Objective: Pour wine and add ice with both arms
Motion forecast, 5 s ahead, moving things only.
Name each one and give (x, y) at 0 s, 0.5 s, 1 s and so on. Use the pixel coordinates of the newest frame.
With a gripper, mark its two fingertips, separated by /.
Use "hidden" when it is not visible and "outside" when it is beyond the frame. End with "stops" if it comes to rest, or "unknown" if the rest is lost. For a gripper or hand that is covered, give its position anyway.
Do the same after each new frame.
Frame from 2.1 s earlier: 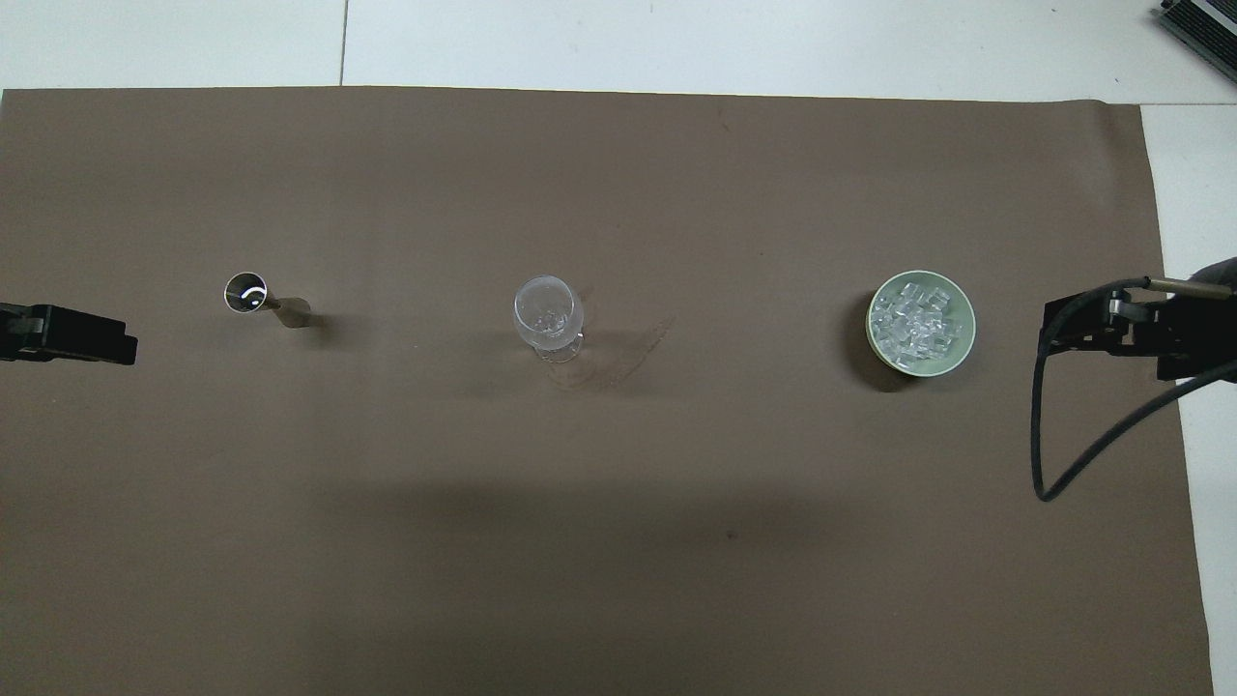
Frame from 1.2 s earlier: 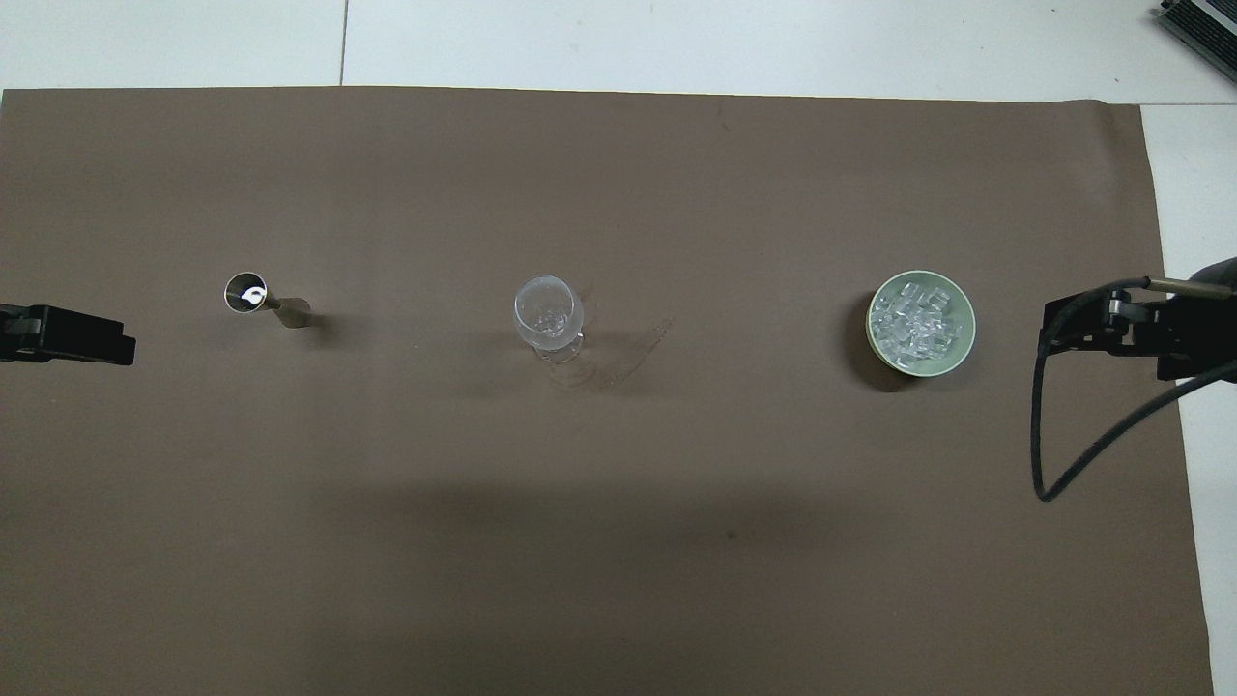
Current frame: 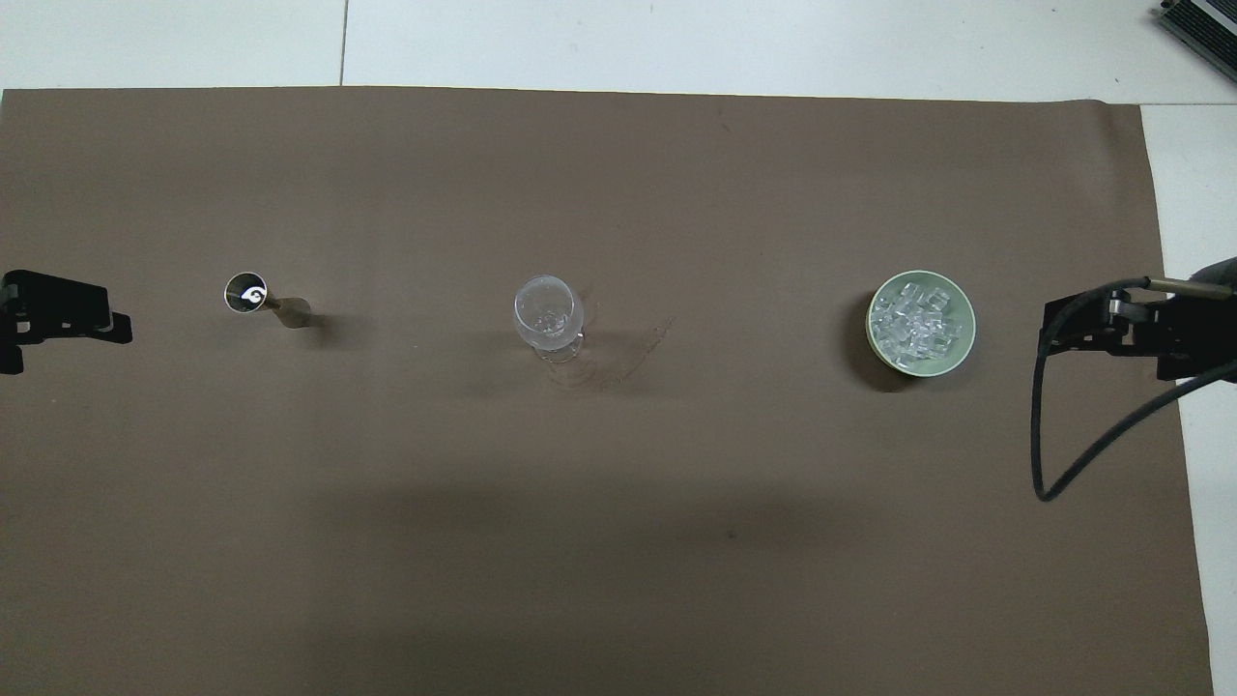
robot's left gripper: (117, 327)/(14, 358) (162, 284)/(90, 348) (148, 234)/(118, 321) (166, 226)/(163, 308) (184, 249)/(191, 319) (226, 267)/(233, 333) (249, 271)/(257, 337) (263, 275)/(271, 342) (278, 275)/(285, 344) stops

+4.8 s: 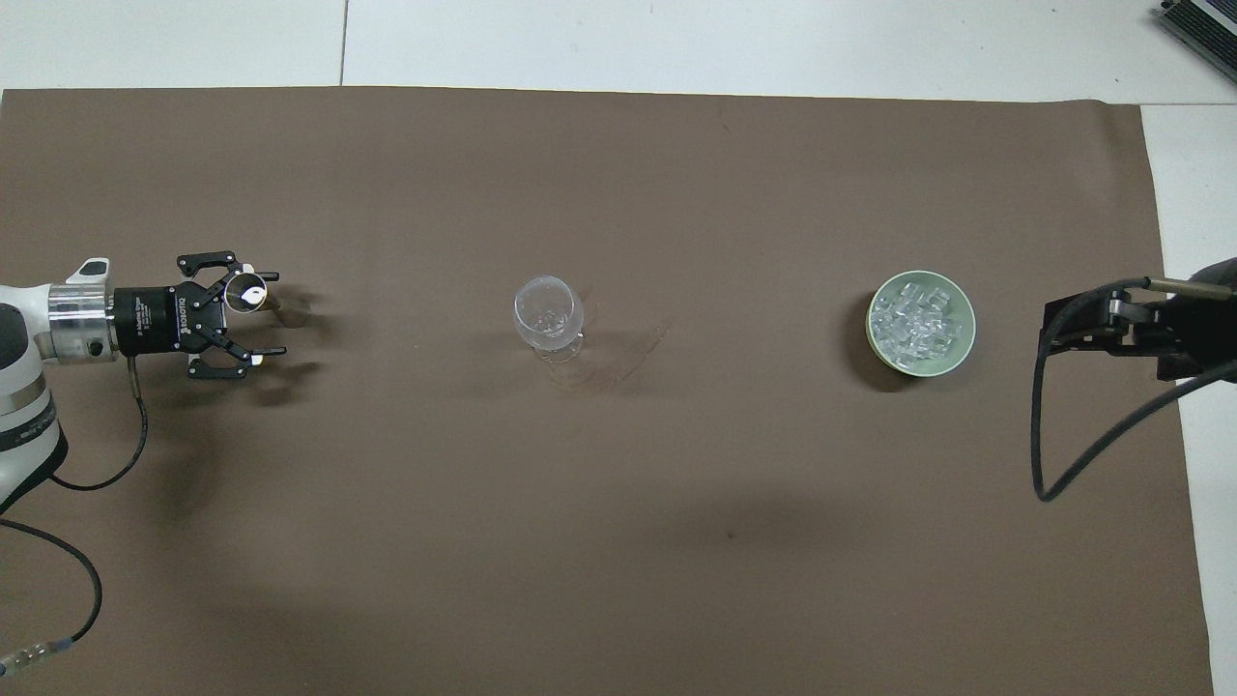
metal jigger: (267, 302) (267, 302) (268, 310) (269, 313) (261, 307) (289, 281) (322, 263) (372, 266) (426, 276) (445, 250) (484, 246)
robot's left gripper: (273, 276)/(280, 344) (276, 281)/(283, 338) (283, 300)/(285, 318) (284, 302)/(286, 318) (278, 298)/(280, 314) (305, 268)/(307, 285) (349, 256)/(351, 274) (386, 258)/(388, 277) (437, 269)/(438, 289) (453, 239)/(457, 259) (490, 237)/(494, 257)

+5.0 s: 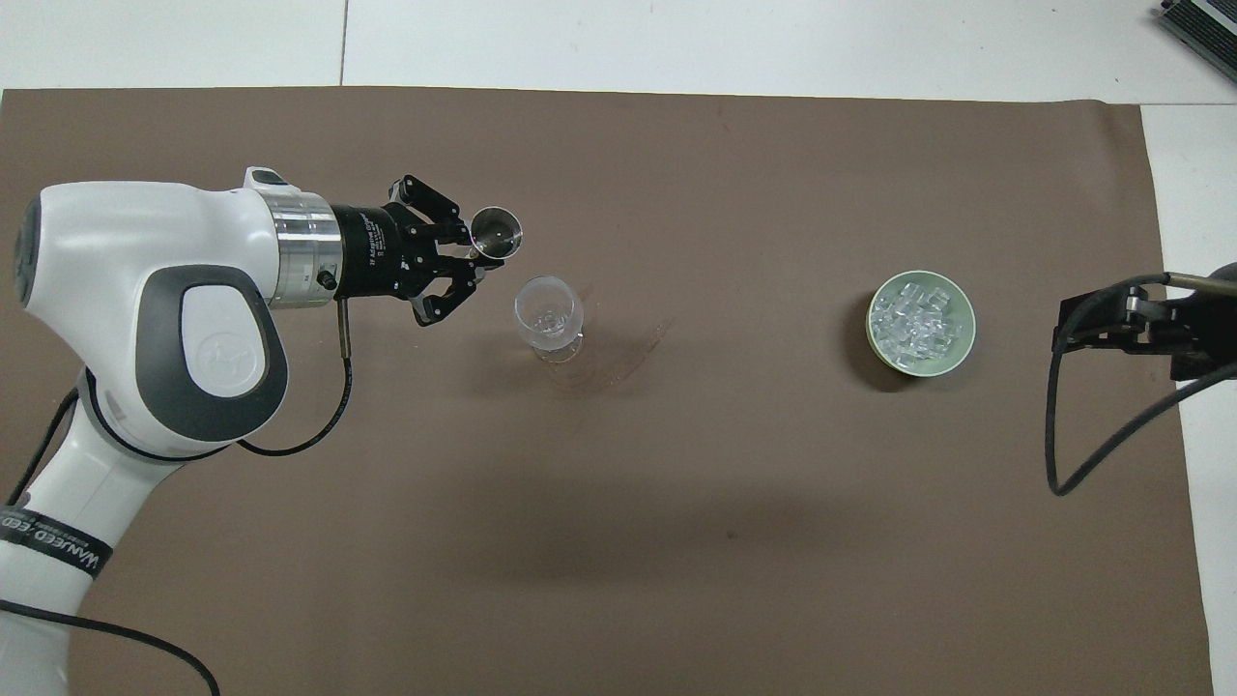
metal jigger: (483, 246) (494, 259) (500, 268) (501, 273) (505, 281) stops
robot's left gripper: (490, 237)/(494, 256) (497, 248)/(500, 267) (501, 257)/(501, 277) (497, 258)/(496, 278) (498, 263)/(495, 282) (499, 267)/(495, 285) (500, 269)/(494, 287) (497, 262)/(491, 280) stops
robot's right gripper: (1175, 366)/(1062, 341) (1183, 364)/(1070, 342) (1188, 340)/(1075, 327) (1196, 325)/(1082, 316) (1197, 315)/(1083, 307) stops

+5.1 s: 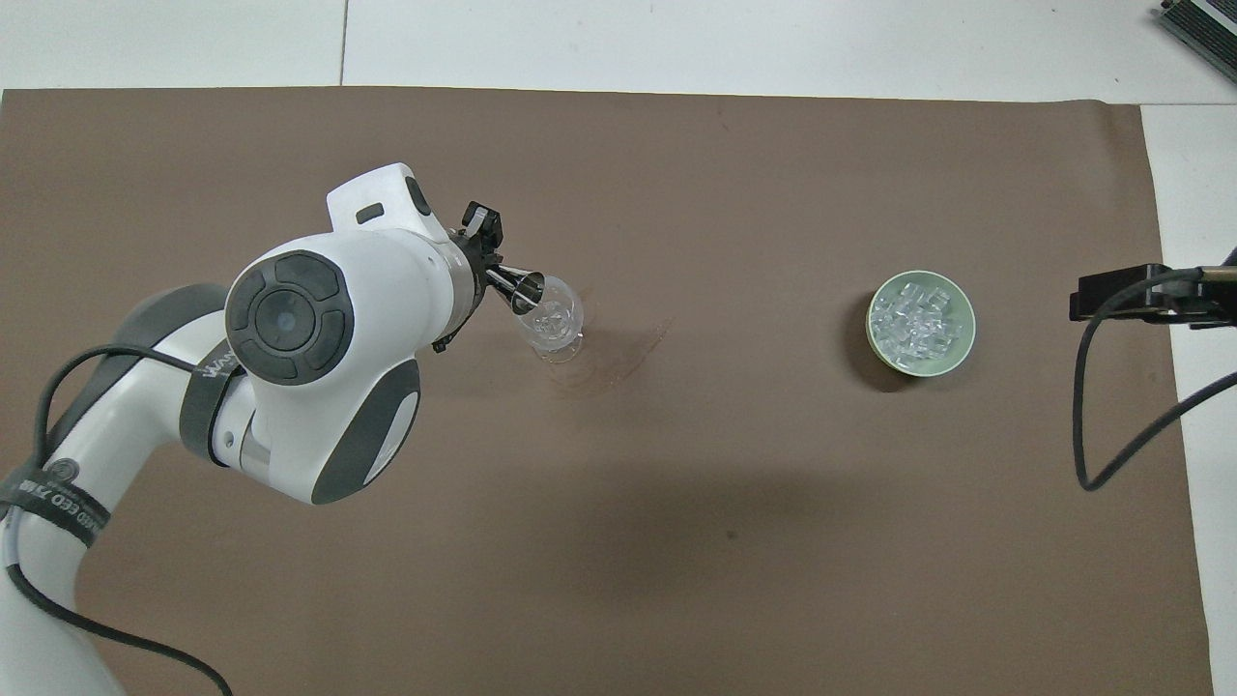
robot's left gripper: (491, 254)/(484, 272) (494, 255)/(487, 272) (494, 253)/(487, 270) (494, 250)/(487, 267) (493, 249)/(485, 266) (490, 246)/(482, 263) (487, 241)/(479, 257) (486, 230)/(477, 246) (495, 233)/(485, 249) (489, 233)/(480, 249) (482, 236)/(472, 252)

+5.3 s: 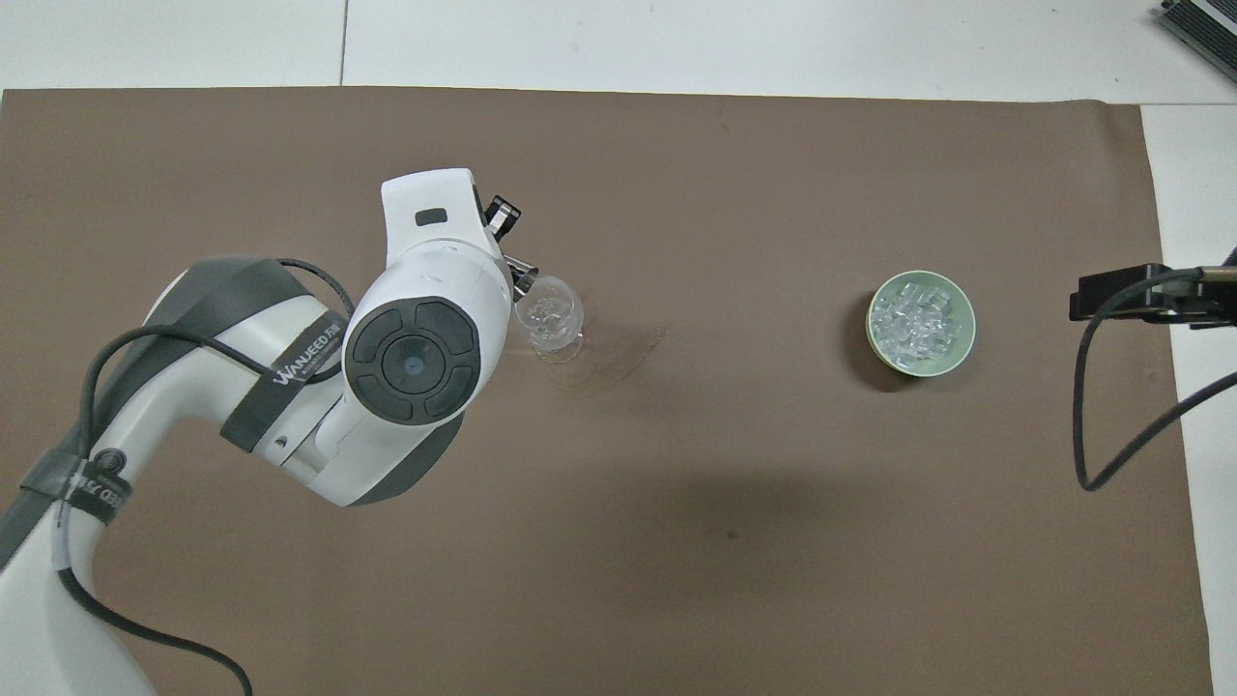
metal jigger: (504, 269) (509, 270) (512, 273) (512, 273) (512, 273) (507, 265) hidden hidden hidden hidden (476, 261)

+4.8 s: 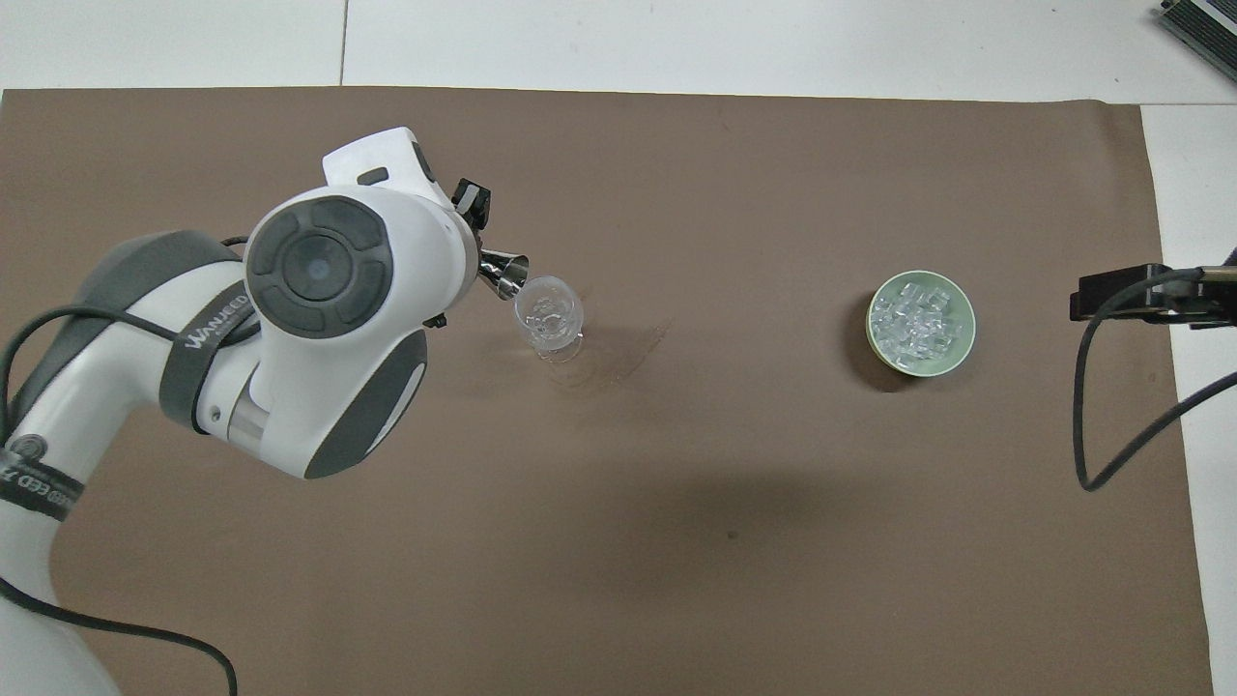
metal jigger: (487, 267) (453, 248) (376, 233) (323, 250) (285, 277) (264, 299) (260, 314) (269, 329) (273, 333) stops
robot's left gripper: (471, 240)/(463, 258) (444, 237)/(443, 257) (380, 226)/(384, 245) (332, 242)/(338, 258) (303, 270)/(309, 285) (277, 289)/(284, 302) (270, 304)/(278, 317) (281, 315)/(289, 328) (284, 319)/(291, 332) (278, 315)/(292, 337) (261, 304)/(292, 355)
robot's right gripper: (1193, 315)/(1080, 307) (1198, 315)/(1085, 306) (1206, 312)/(1093, 302) (1189, 318)/(1078, 308) (1115, 317)/(1018, 311) (1053, 316)/(968, 314) (1010, 309)/(934, 313) (965, 306)/(907, 313) (962, 304)/(909, 311) (950, 308)/(901, 315) (945, 318)/(898, 324)

